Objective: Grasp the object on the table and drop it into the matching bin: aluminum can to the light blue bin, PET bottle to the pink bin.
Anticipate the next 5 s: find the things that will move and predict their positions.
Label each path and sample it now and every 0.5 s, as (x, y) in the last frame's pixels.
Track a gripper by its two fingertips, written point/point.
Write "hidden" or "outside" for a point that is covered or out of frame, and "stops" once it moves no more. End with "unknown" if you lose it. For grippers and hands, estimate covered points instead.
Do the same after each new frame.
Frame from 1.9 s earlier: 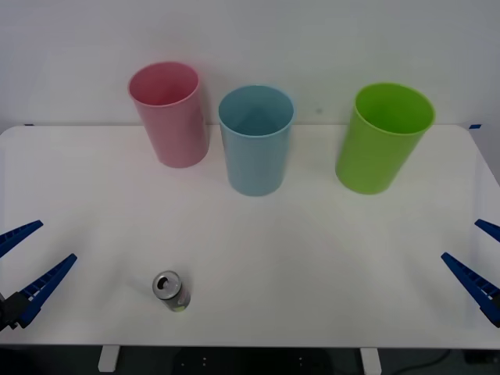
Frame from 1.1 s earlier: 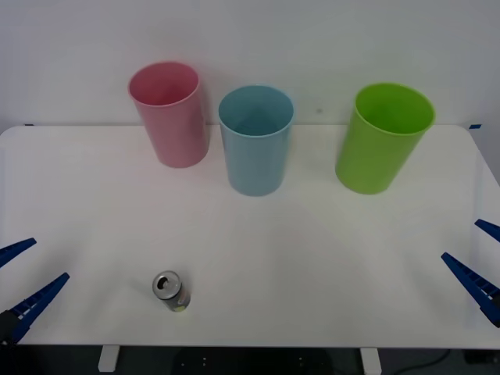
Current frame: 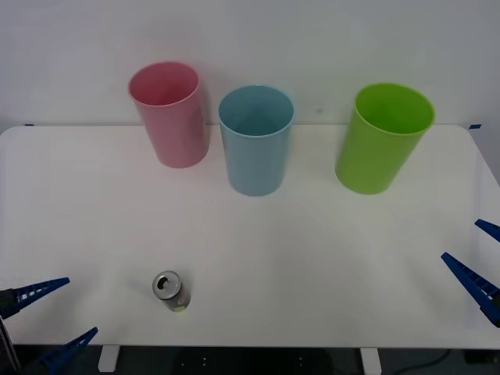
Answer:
black aluminum soda can: (171, 291) (171, 291) (171, 291) (171, 291) (171, 291) (171, 291) (171, 291) (171, 291) (165, 289) (158, 284) (149, 259)
robot's left gripper: (92, 326)/(66, 280) (113, 334)/(90, 290) (136, 328)/(111, 285) (154, 323)/(130, 280) (170, 316)/(146, 274) (180, 308)/(158, 267) (191, 304)/(168, 263) (187, 296)/(171, 268) (178, 283)/(176, 280) (171, 276)/(169, 273) (164, 251)/(162, 249)

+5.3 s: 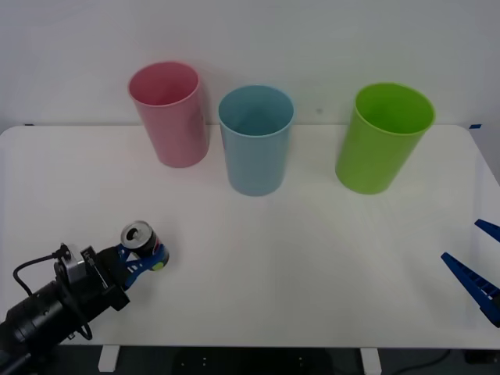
black aluminum soda can: (145, 245) (145, 202) (158, 152) (171, 102) (201, 68) (227, 60) (246, 58) (250, 99) (252, 131) hidden hidden
robot's left gripper: (158, 236)/(156, 234) (158, 191)/(156, 189) (171, 132)/(169, 130) (183, 89)/(180, 88) (214, 56)/(211, 55) (239, 49)/(236, 48) (257, 51)/(254, 50) (263, 55)/(253, 51) (278, 63)/(238, 44) (270, 63)/(231, 46) (249, 70)/(214, 55)

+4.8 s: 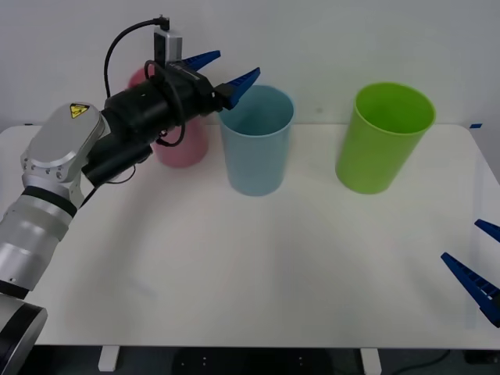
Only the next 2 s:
robot's left gripper: (257, 66)/(221, 51) (237, 85)/(203, 68) (211, 130)/(184, 98) (152, 159)/(122, 124) (112, 179)/(79, 144)

